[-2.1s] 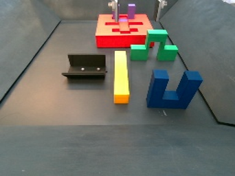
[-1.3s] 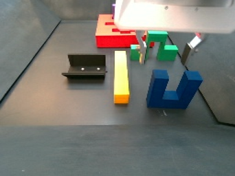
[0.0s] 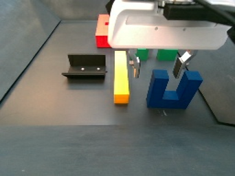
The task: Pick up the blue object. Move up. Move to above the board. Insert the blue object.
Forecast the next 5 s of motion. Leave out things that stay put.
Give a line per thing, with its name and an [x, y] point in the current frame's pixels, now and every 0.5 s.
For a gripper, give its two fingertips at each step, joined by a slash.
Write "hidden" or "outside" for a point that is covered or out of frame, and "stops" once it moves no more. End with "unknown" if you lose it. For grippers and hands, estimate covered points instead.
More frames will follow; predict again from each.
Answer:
blue U-shaped block: [173, 89] [173, 89] [173, 89] [173, 89] [171, 88] [170, 87] [170, 88] [173, 83] [181, 53] [198, 8] [169, 0]
gripper: [136, 75]/[173, 75] [136, 81]/[172, 81] [138, 81]/[173, 82] [138, 81]/[173, 82] [147, 80]/[163, 80] [148, 80]/[163, 80] [146, 80]/[162, 80] [145, 77]/[162, 78] [151, 43]/[171, 44] outside outside

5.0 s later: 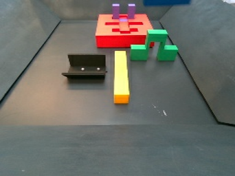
blue U-shaped block: [169, 0] hidden hidden hidden [122, 0] [122, 4] [121, 10] [124, 14] [126, 17] [127, 17] [127, 18]
gripper: outside outside outside outside outside outside [105, 2]/[115, 2] [109, 7]/[119, 7] [111, 8]/[121, 9] [111, 10]/[121, 10] [111, 10]/[121, 11]

